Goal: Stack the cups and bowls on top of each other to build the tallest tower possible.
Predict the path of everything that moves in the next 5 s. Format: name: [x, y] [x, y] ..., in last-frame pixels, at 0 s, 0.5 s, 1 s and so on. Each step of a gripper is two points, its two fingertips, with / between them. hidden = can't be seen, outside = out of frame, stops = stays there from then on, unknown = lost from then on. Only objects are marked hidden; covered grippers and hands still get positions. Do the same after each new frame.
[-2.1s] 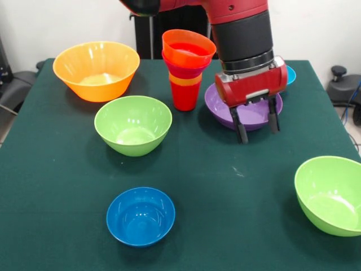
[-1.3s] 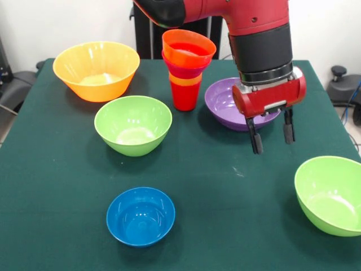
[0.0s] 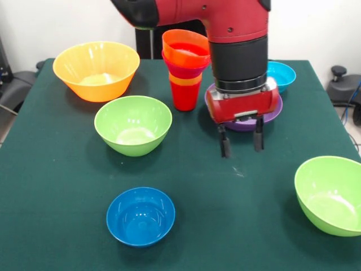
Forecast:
gripper: [260, 152]/[235, 156] [230, 149]/[206, 152] [196, 143]/[171, 146] [170, 137]/[144, 140] [141, 130]/[114, 133] [126, 129]/[100, 134] [123, 134]/[99, 141] [135, 140]/[112, 148] [140, 142]/[119, 150] [141, 145]/[120, 153] [133, 142]/[112, 150]

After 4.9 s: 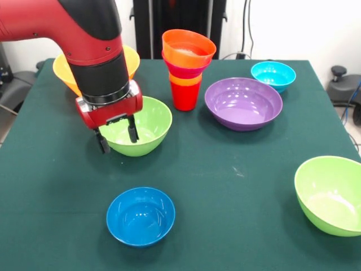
green plastic bowl: [133, 125] [135, 123] [142, 122] [143, 124] [143, 124] [143, 124] [145, 123] [146, 123] [149, 126] [135, 140] [111, 146]
gripper: [135, 143]/[114, 151] [128, 126]/[109, 135] [127, 117]/[109, 126] [126, 118]/[108, 127] [132, 134]/[114, 143] [137, 142]/[119, 151] [134, 143]/[121, 150] [128, 146]/[127, 146] [129, 146]/[128, 146] [116, 153]/[116, 153] [76, 161]/[76, 161]

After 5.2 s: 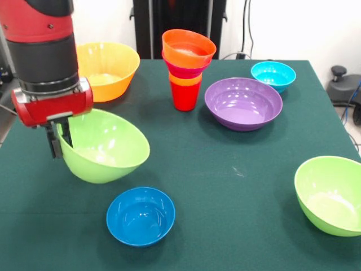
green plastic bowl: [103, 145] [114, 111] [117, 75] [116, 39] [119, 9] [127, 1] [135, 1] [146, 2] [155, 4] [160, 7] [163, 9]
gripper: [67, 156]/[67, 156] [74, 128]/[74, 128] [75, 88]/[75, 88] [68, 52]/[68, 52] [68, 5]/[68, 5] outside outside outside outside outside [130, 2]/[130, 2]

